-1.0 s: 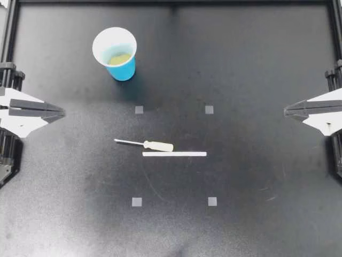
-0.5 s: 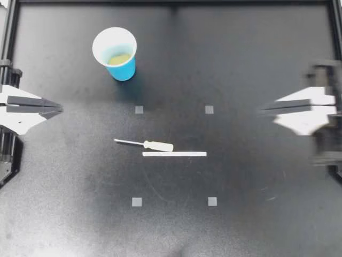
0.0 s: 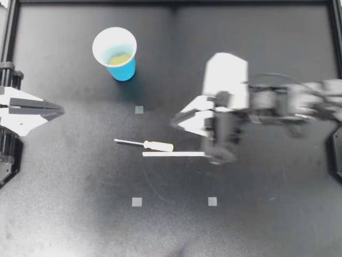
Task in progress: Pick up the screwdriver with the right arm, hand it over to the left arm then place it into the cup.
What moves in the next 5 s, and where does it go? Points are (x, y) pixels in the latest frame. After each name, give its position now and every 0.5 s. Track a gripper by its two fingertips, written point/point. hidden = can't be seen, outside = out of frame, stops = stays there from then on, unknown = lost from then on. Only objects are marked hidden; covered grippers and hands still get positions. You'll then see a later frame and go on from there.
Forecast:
yellow-handled screwdriver: (148, 145) (148, 145) (148, 145) (148, 145) (148, 145) (147, 143) (146, 141) (132, 131) (118, 120) (113, 119) (113, 119)
robot's left gripper: (55, 110)/(55, 114) (56, 113)/(56, 117) (56, 114)/(56, 117) (56, 114)/(56, 117) (56, 114)/(56, 117) (56, 113)/(56, 117) (62, 99)/(59, 136) (66, 95)/(64, 131) (83, 95)/(82, 129) (101, 100)/(98, 133) (101, 115)/(101, 116)
robot's right gripper: (175, 123)/(176, 120) (150, 146)/(155, 118) (146, 153)/(150, 126) (147, 153)/(150, 131) (150, 153)/(153, 133) (151, 146)/(152, 140) (150, 143)/(151, 139) (147, 131)/(148, 127) (129, 126)/(129, 121) (125, 125)/(125, 120) (125, 124)/(125, 119)

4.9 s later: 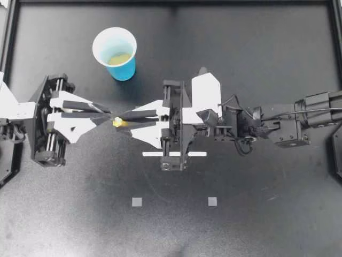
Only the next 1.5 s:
yellow-handled screwdriver: (113, 119) (113, 119) (109, 95) (102, 48)
robot's left gripper: (101, 114)/(100, 117) (101, 115)/(101, 116) (98, 97)/(98, 98) (87, 38)/(87, 39)
robot's right gripper: (125, 125)/(125, 120) (124, 129)/(125, 115) (140, 126)/(145, 91) (171, 118)/(174, 80)

